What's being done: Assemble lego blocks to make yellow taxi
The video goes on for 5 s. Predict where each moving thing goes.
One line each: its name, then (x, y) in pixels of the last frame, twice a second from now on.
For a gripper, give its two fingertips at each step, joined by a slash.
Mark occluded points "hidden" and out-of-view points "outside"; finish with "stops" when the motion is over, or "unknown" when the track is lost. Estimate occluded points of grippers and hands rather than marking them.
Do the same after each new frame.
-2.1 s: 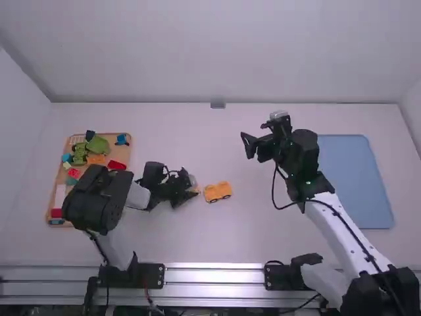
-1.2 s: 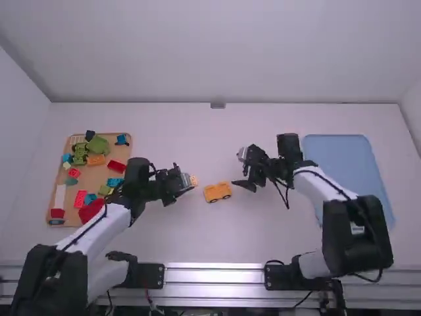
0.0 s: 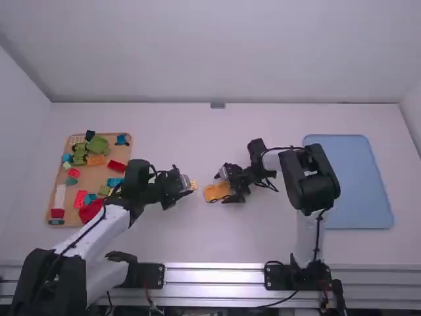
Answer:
yellow studded brick: (191, 185) (192, 186) (199, 185) (205, 182) (208, 183) stops
robot's left gripper: (190, 183)/(192, 190) (191, 184)/(193, 192) (199, 186)/(201, 193) (208, 174)/(209, 181) (208, 180)/(208, 187) (209, 181)/(209, 188) (208, 182)/(209, 189) (208, 181)/(209, 190) (209, 181)/(210, 188) stops
robot's right gripper: (222, 202)/(215, 178) (221, 200)/(217, 178) (219, 198)/(217, 185) (220, 186)/(221, 173) (215, 194)/(215, 180) stops

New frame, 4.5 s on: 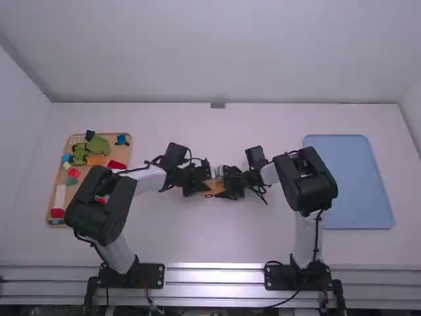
robot's left gripper: (208, 182)/(210, 189) (208, 179)/(209, 186) (208, 182)/(208, 189) (208, 179)/(209, 193) (207, 182)/(207, 183) (209, 184)/(209, 184) (209, 186)/(209, 186) (208, 188)/(208, 188) (206, 181)/(206, 181) (184, 147)/(197, 170) (179, 149)/(194, 171)
robot's right gripper: (216, 195)/(215, 180) (216, 194)/(215, 181) (216, 194)/(215, 181) (216, 194)/(215, 181) (216, 195)/(215, 181) (216, 194)/(215, 181) (216, 194)/(215, 181) (215, 196)/(214, 183) (215, 193)/(215, 180) (215, 193)/(216, 172) (227, 179)/(233, 155)

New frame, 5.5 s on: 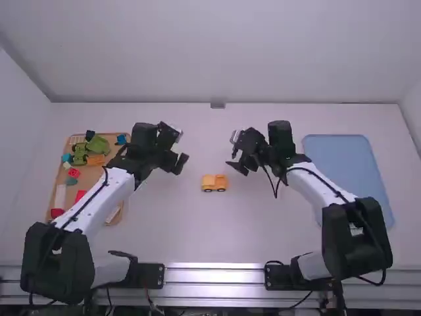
robot's left gripper: (164, 144)/(187, 157) (119, 152)/(150, 147) (88, 166)/(118, 151) (65, 184)/(89, 160) (75, 186)/(98, 162) (97, 195)/(118, 177) (81, 183)/(106, 165) (92, 177)/(120, 168) (104, 180)/(119, 178) (109, 194)/(122, 193) (109, 198)/(123, 193)
robot's right gripper: (226, 161)/(235, 135) (211, 157)/(217, 129) (198, 162)/(202, 134) (194, 159)/(199, 131) (193, 157)/(200, 130) (195, 153)/(204, 127) (194, 161)/(197, 132) (192, 160)/(195, 131) (196, 159)/(199, 130) (213, 147)/(220, 120) (215, 145)/(222, 118)

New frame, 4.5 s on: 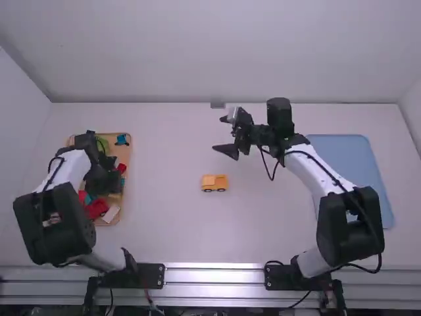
white flat brick: (111, 213) (111, 213) (111, 213) (111, 213) (111, 213) (112, 212) (107, 216) (103, 219) stops
robot's left gripper: (109, 194)/(122, 193) (109, 198)/(123, 193) (122, 193)/(124, 189) (111, 201)/(118, 188) (112, 202)/(117, 190) (112, 203)/(119, 190) (114, 198)/(117, 192) (112, 206)/(119, 192) (111, 203)/(119, 189) (111, 202)/(120, 188) (112, 195)/(116, 189)

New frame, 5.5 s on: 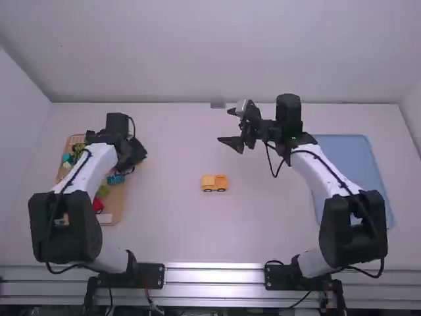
small yellow brick: (138, 161) hidden hidden hidden hidden (245, 181) stops
robot's left gripper: (137, 160)/(144, 156) (179, 150)/(186, 149) (226, 150)/(232, 154) (247, 178)/(249, 184) (244, 175)/(247, 191) (236, 156)/(247, 174) (206, 134)/(224, 151) (190, 135)/(205, 157) (188, 155)/(202, 177) (204, 168)/(209, 194) (205, 166)/(210, 192)
robot's right gripper: (219, 138)/(228, 112) (251, 146)/(270, 118) (268, 173)/(299, 154) (277, 175)/(311, 160) (275, 177)/(308, 161) (277, 166)/(310, 149) (252, 137)/(274, 118) (239, 165)/(240, 139) (238, 170)/(235, 144) (245, 186)/(241, 162) (246, 186)/(247, 163)

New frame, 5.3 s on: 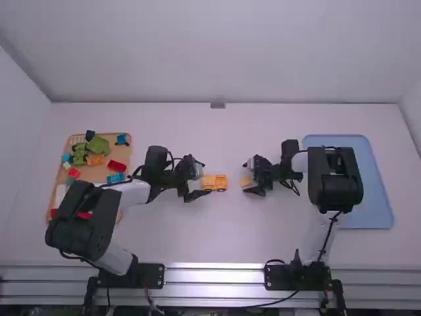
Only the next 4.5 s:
small yellow brick: (245, 181) (246, 181) (242, 180) (235, 179) (229, 178) (224, 178) (222, 179) stops
robot's left gripper: (205, 166)/(210, 192) (206, 167)/(210, 192) (204, 166)/(210, 191) (208, 170)/(212, 193) (218, 173)/(220, 195) (213, 174)/(215, 196) (213, 179)/(214, 193) stops
robot's right gripper: (243, 189)/(243, 166) (245, 188)/(244, 173) (244, 187)/(244, 180) (241, 186)/(241, 179) (228, 181)/(228, 174) (226, 182)/(225, 175) stops

